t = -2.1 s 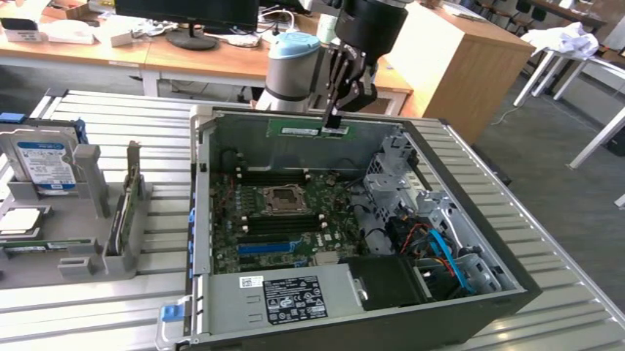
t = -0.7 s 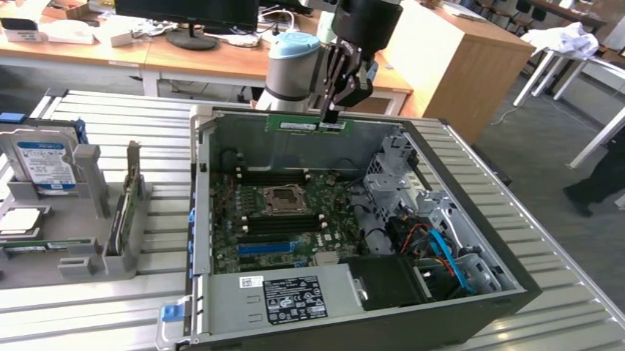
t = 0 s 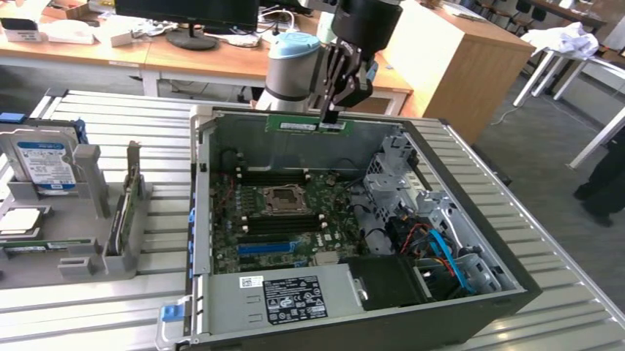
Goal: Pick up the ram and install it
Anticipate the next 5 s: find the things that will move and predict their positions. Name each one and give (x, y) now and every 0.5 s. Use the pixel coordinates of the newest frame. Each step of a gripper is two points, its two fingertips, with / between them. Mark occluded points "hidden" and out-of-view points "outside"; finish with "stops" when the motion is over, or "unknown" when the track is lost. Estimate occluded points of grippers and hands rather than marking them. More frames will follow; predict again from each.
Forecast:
green RAM stick: (309, 125) (309, 125) (309, 126) (309, 127) (308, 129) (308, 131) (308, 133) (307, 135) stops
gripper: (326, 120)/(326, 121) (326, 121)/(326, 122) (326, 122)/(326, 123) (325, 123)/(326, 124) (325, 125)/(325, 125) (324, 127)/(325, 128) (324, 129)/(324, 130) (323, 131)/(323, 132) stops

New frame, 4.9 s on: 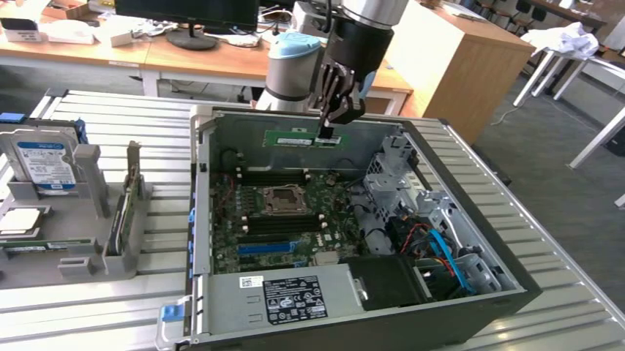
green RAM stick: (307, 139) (307, 142) (307, 144) (307, 145) (307, 145) (307, 145) (307, 146) (306, 150) (306, 153) (305, 155) (304, 158)
gripper: (322, 136)/(322, 136) (322, 137)/(323, 138) (323, 140)/(324, 140) (324, 141)/(324, 142) (324, 141)/(324, 142) (324, 141)/(324, 142) (324, 142)/(324, 143) (323, 145)/(323, 146) (322, 148)/(322, 149) (321, 151)/(321, 152) (320, 154)/(321, 155)

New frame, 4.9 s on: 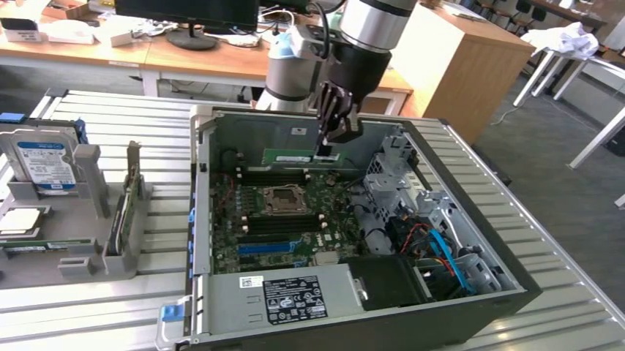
green RAM stick: (305, 157) (304, 160) (303, 163) (302, 165) (301, 168) (300, 172) (299, 175) (299, 178) (298, 180) stops
gripper: (320, 153)/(321, 154) (320, 157)/(320, 157) (319, 160)/(319, 160) (318, 162)/(318, 163) (317, 165)/(318, 165) (316, 167)/(317, 168) (315, 171)/(316, 172) (314, 175)/(315, 175) (313, 179)/(313, 179) stops

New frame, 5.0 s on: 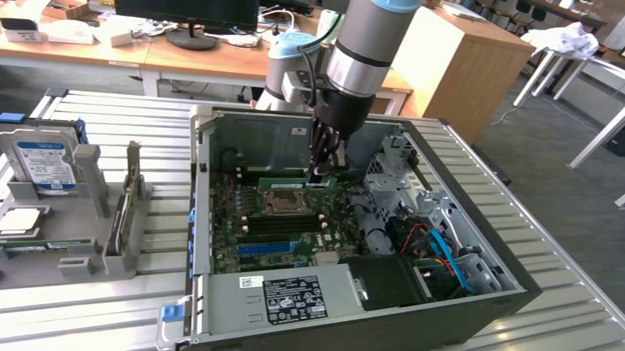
green RAM stick: (297, 184) (297, 186) (297, 189) (296, 191) (296, 192) (295, 194) (295, 196) (294, 199) (294, 201) (293, 203) (292, 206)
gripper: (313, 181)/(313, 182) (313, 182)/(313, 183) (313, 185)/(314, 186) (314, 188)/(314, 189) (314, 189)/(314, 189) (314, 190)/(314, 191) (313, 193)/(313, 193) (312, 195)/(312, 196) (311, 198)/(312, 199) (311, 200)/(311, 201) (310, 203)/(310, 204)

